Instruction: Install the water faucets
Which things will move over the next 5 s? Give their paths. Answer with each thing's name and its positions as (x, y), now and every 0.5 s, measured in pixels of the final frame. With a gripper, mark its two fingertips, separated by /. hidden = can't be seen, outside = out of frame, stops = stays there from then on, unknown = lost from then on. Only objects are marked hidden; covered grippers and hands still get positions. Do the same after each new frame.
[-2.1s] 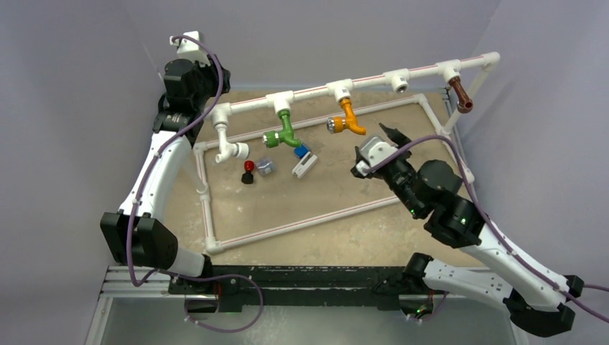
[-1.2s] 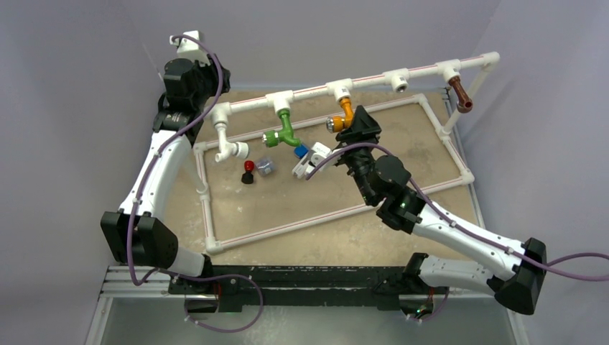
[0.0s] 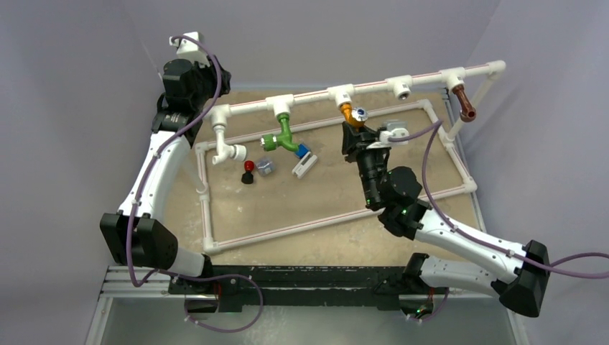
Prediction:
robot's right gripper: (344, 122)/(352, 121) (349, 126)/(350, 129) (350, 124)/(347, 128) (349, 133)/(347, 147) (367, 139)/(377, 147) (355, 145)/(385, 129) (358, 145)/(377, 122) (356, 129)/(368, 111) (349, 127)/(355, 116) (350, 123)/(354, 119) (338, 123)/(346, 121)

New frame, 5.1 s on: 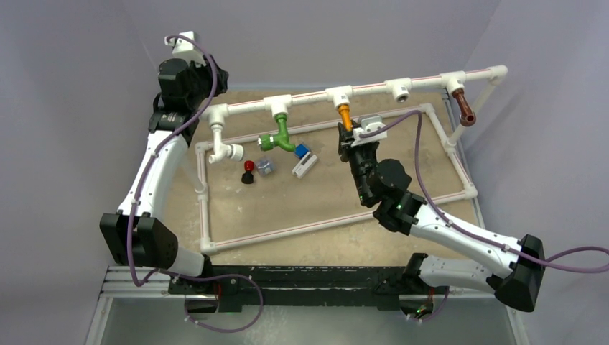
robot's right gripper: (337, 123)/(345, 121) (334, 121)/(338, 123) (335, 115)/(334, 119) (336, 114)/(332, 120) (342, 126)/(338, 139) (353, 134)/(370, 136) (348, 142)/(375, 120) (343, 138)/(360, 114) (338, 131)/(348, 112) (337, 124)/(343, 115) (336, 123)/(341, 119)

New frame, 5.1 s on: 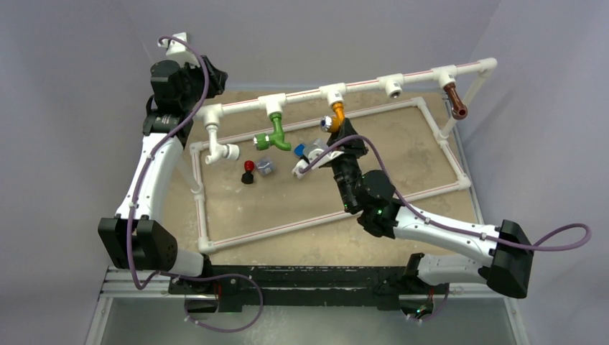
robot's right gripper: (335, 124)/(341, 120) (329, 124)/(338, 124) (336, 125)/(337, 129) (336, 119)/(333, 124) (335, 119)/(330, 128) (336, 133)/(337, 145) (333, 143)/(355, 137) (347, 149)/(371, 124) (347, 139)/(362, 117) (337, 126)/(347, 110) (336, 121)/(338, 118)

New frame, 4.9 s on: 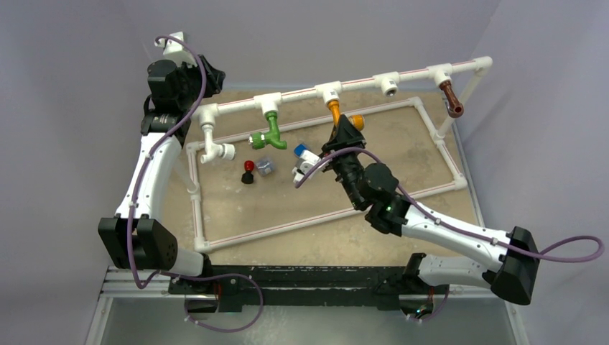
orange faucet: (344, 120) (343, 122) (337, 124) stops
robot's right gripper: (335, 122)/(339, 116) (333, 123)/(338, 119) (331, 123)/(338, 122) (333, 125)/(337, 126) (334, 122)/(332, 126) (328, 127)/(323, 136) (339, 139)/(340, 148) (351, 141)/(375, 138) (345, 139)/(369, 118) (333, 139)/(346, 117) (331, 125)/(339, 111)

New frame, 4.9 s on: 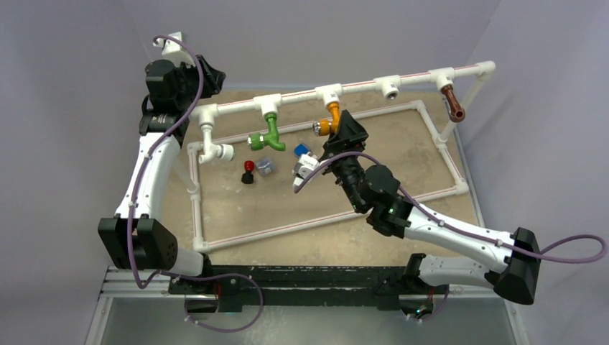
robot's right gripper: (333, 127)/(342, 110) (332, 119)/(333, 116) (327, 121)/(336, 117) (330, 121)/(337, 122) (331, 124)/(331, 128) (331, 122)/(332, 128) (321, 121)/(334, 128) (329, 120)/(341, 124) (334, 124)/(339, 126) (333, 123)/(336, 126) (333, 125)/(342, 132)

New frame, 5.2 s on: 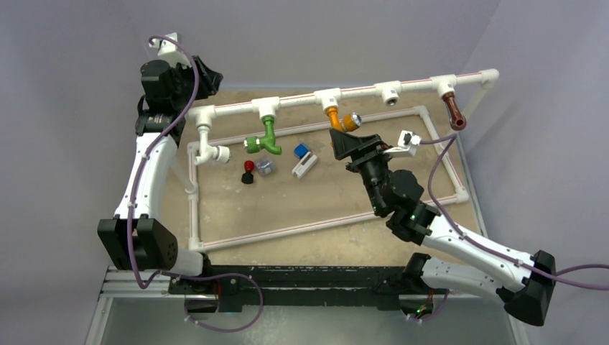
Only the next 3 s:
robot's left gripper: (210, 76)/(220, 74) (210, 76)/(220, 74) (210, 74)/(222, 71) (188, 26)/(208, 27) (206, 108)/(223, 119) (227, 150)/(240, 163) (240, 160)/(249, 174)
robot's right gripper: (334, 128)/(347, 136) (351, 144)/(370, 149) (355, 163)/(377, 167) (347, 166)/(374, 168) (377, 147)/(407, 152) (387, 147)/(415, 154) (392, 149)/(419, 155)

